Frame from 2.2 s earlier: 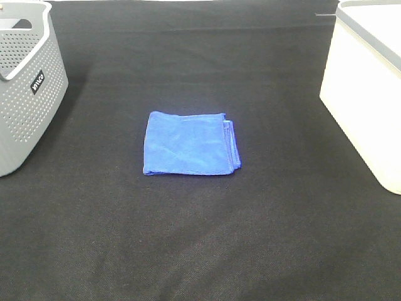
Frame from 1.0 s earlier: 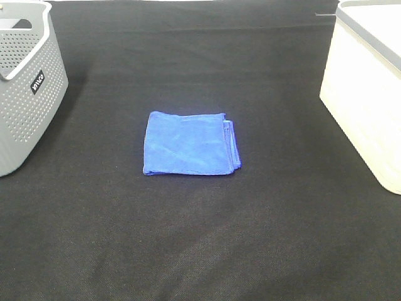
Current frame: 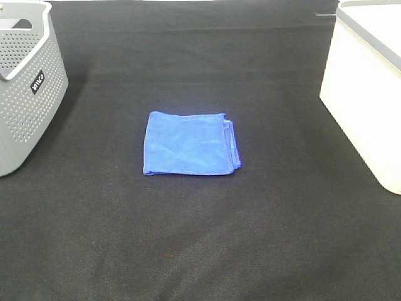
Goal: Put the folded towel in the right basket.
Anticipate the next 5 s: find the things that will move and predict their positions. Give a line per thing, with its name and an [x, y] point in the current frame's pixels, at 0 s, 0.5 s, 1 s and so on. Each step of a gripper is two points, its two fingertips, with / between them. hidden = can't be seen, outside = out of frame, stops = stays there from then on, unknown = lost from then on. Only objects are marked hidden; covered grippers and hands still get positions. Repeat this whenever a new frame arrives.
black robot gripper: outside outside outside outside outside outside [252, 50]/[306, 78] [227, 93]/[269, 115] [224, 117]/[262, 134] [215, 125]/[250, 143] [175, 132]/[212, 147]

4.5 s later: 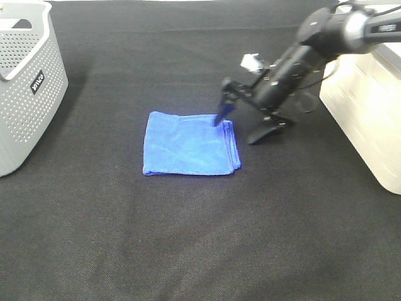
folded blue towel: [190, 144] [185, 145] [183, 144] [182, 138] hidden hidden hidden [400, 30] hidden hidden hidden
black robot gripper: [214, 125]/[249, 143] [173, 132]/[209, 147] [179, 141]/[197, 147] [184, 132]/[187, 132] outside outside outside outside outside outside outside

